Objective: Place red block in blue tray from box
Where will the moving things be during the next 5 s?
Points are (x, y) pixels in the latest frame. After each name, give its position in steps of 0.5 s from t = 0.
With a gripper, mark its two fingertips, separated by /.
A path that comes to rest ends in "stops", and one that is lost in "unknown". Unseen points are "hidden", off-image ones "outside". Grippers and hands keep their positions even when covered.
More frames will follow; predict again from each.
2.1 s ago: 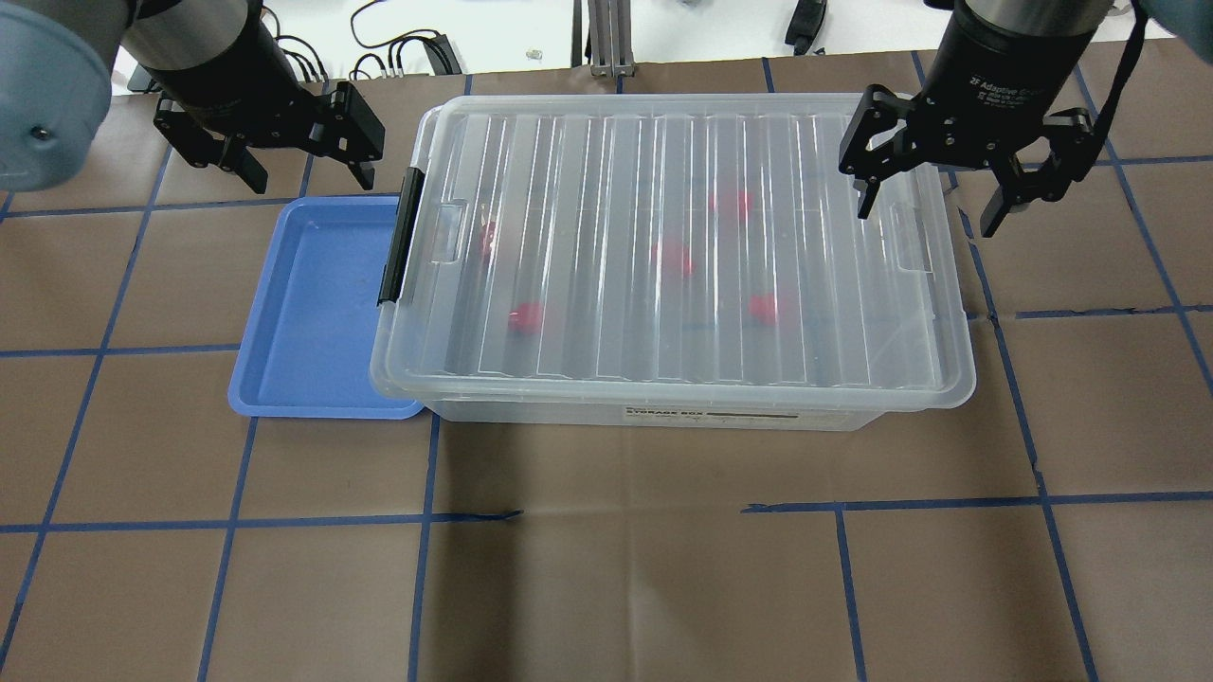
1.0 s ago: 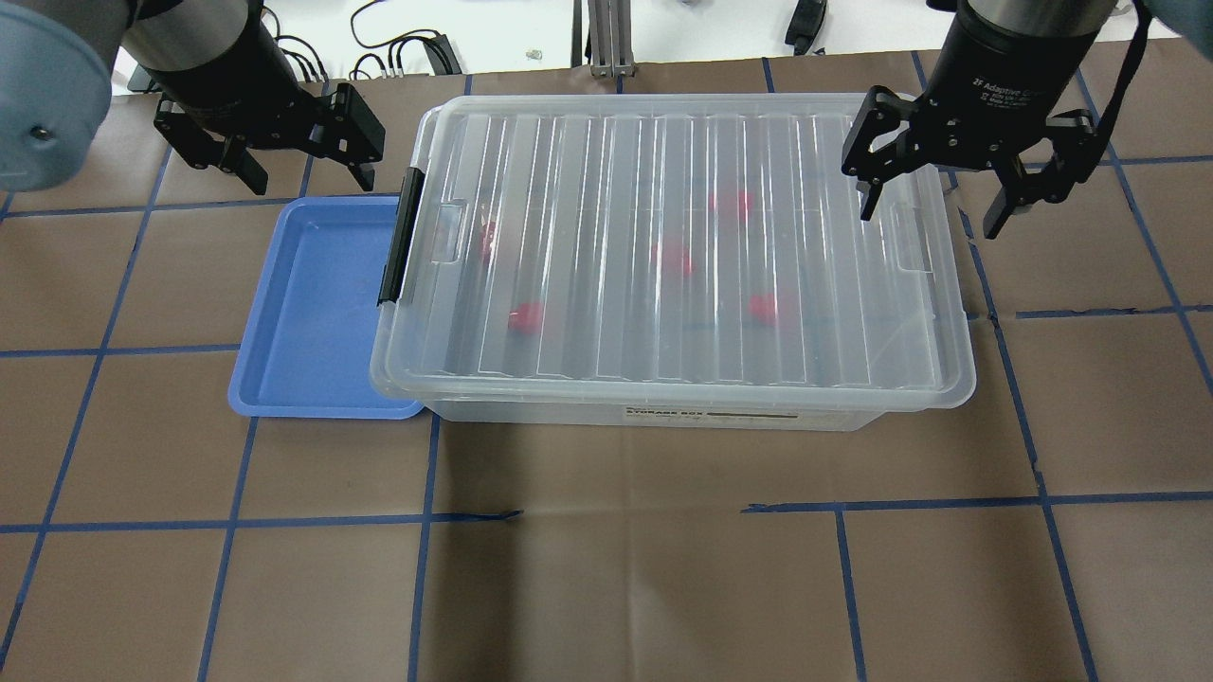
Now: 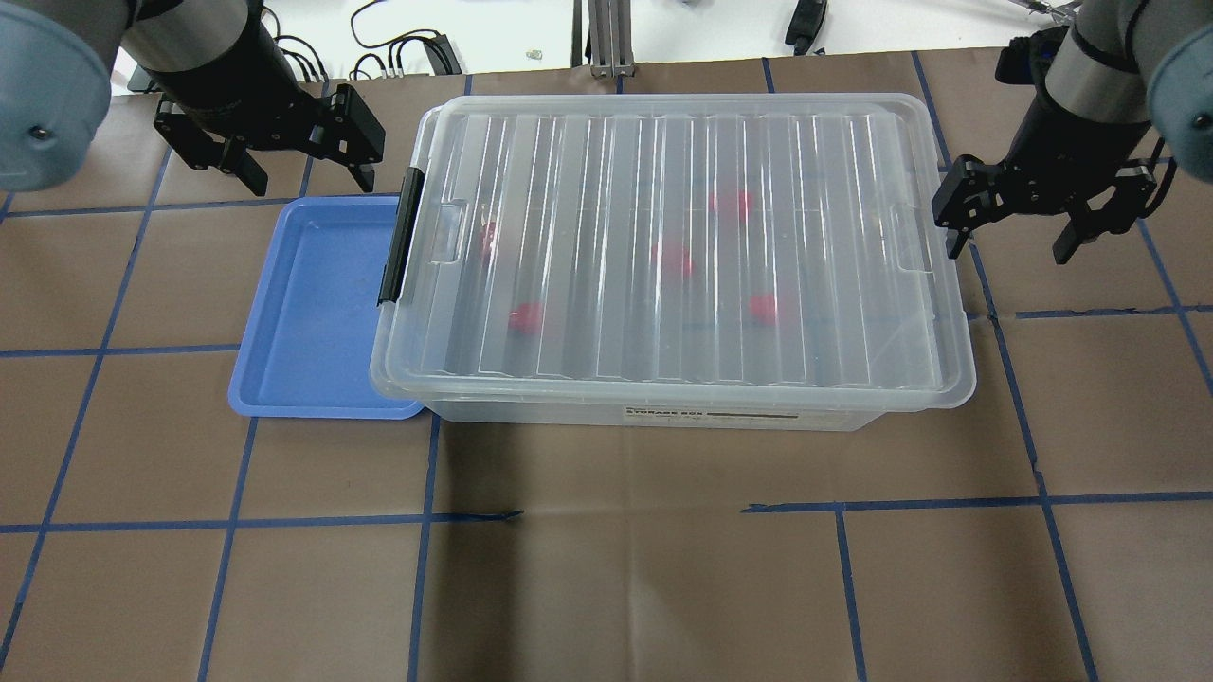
clear plastic box lid: (679, 244) (679, 244) (679, 244) (708, 244) (771, 244) (837, 246) (863, 245) stops
robot's left gripper: (269, 188)/(367, 184) (269, 189)/(367, 185) (273, 185)/(369, 188) (287, 183)/(378, 199) (311, 184)/(373, 237) (352, 190)/(360, 266) (409, 202)/(396, 276) (489, 220)/(473, 286) (507, 246)/(494, 306) (515, 264)/(503, 320) (519, 278)/(508, 329)
robot's right gripper: (952, 251)/(1052, 256) (944, 287)/(1036, 291) (938, 303)/(1027, 306) (971, 296)/(1058, 295) (1052, 297)/(1141, 290) (1115, 303)/(1209, 292) (1157, 294)/outside (1195, 232)/outside (1083, 185)/(1198, 192) (913, 187)/(1024, 201) (868, 200)/(977, 218)

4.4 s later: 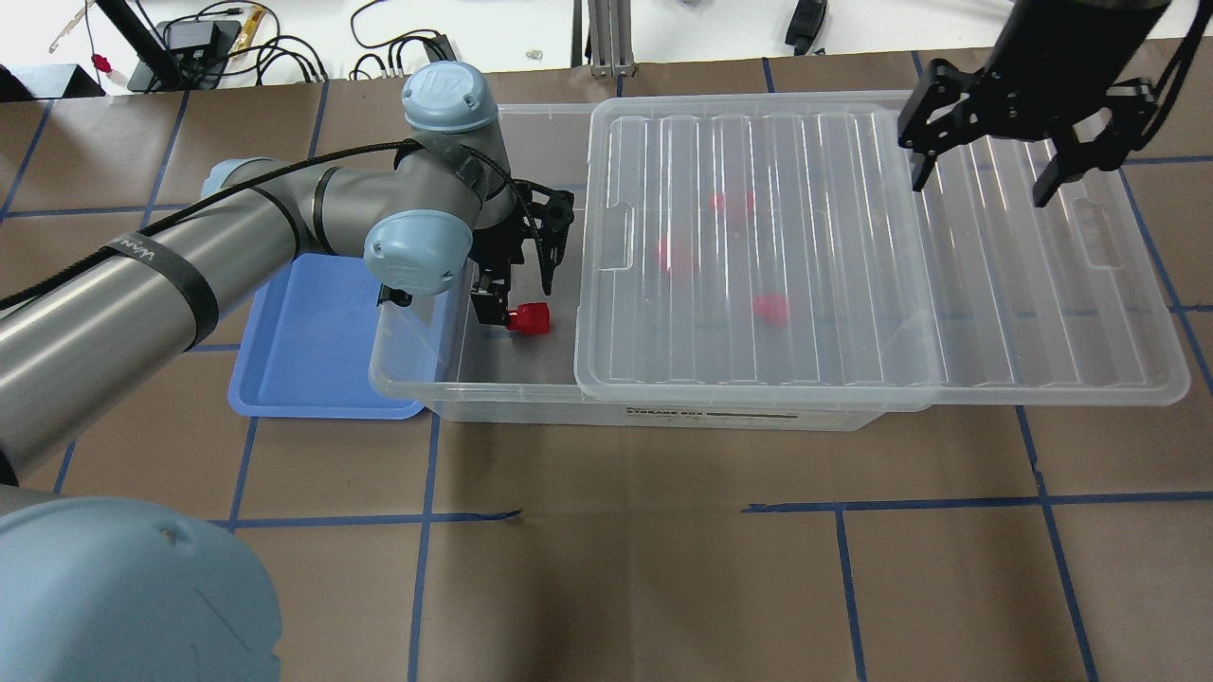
clear plastic box lid: (866, 244) (866, 244) (866, 244) (866, 244) (866, 244) (866, 244) (866, 244) (866, 244) (866, 244) (864, 244) (840, 244)
red block: (527, 318) (528, 315) (530, 311) (518, 303) (468, 280) (418, 257) (375, 244) (361, 274) (348, 303) (336, 330) (336, 330)
robot's left gripper: (514, 263)/(502, 319) (519, 277)/(508, 328) (520, 300)/(514, 327) (521, 292)/(517, 313) (502, 245)/(500, 268) (440, 214)/(437, 238) (349, 240)/(343, 264) (306, 280)/(300, 303) (322, 307)/(316, 328) (329, 316)/(322, 339) (314, 270)/(297, 329)
robot's right gripper: (925, 185)/(1037, 199) (869, 198)/(978, 217) (865, 205)/(973, 223) (865, 206)/(973, 224) (865, 207)/(973, 225) (896, 201)/(1004, 212) (1083, 199)/(1193, 201) outside (1201, 275)/outside (1162, 285)/outside (1127, 288)/outside

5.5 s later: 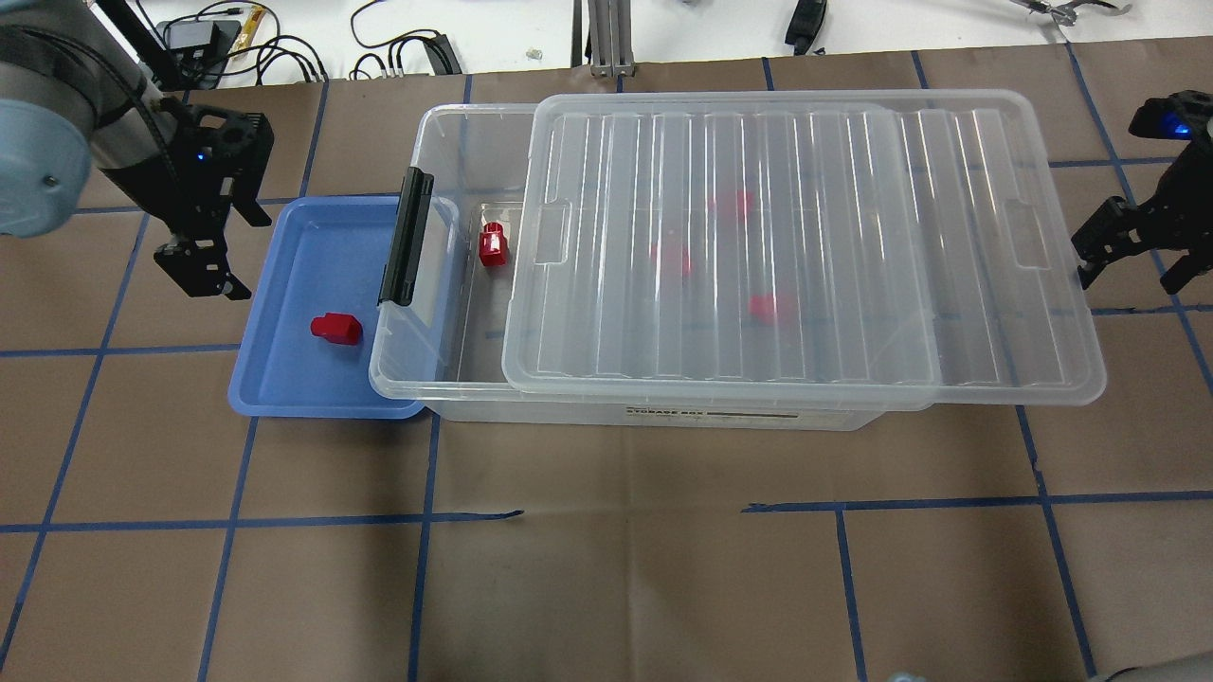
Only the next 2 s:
clear plastic box lid: (794, 244) (733, 243) (696, 239) stops
robot's left gripper: (263, 230)/(245, 297) (233, 222)/(212, 299) (258, 203)/(271, 278) (332, 201)/(398, 251) (321, 216)/(414, 224)
robot's right gripper: (1080, 283)/(1163, 287) (1018, 276)/(1098, 273) (976, 266)/(1055, 265) (973, 233)/(1061, 229) (888, 207)/(987, 211)

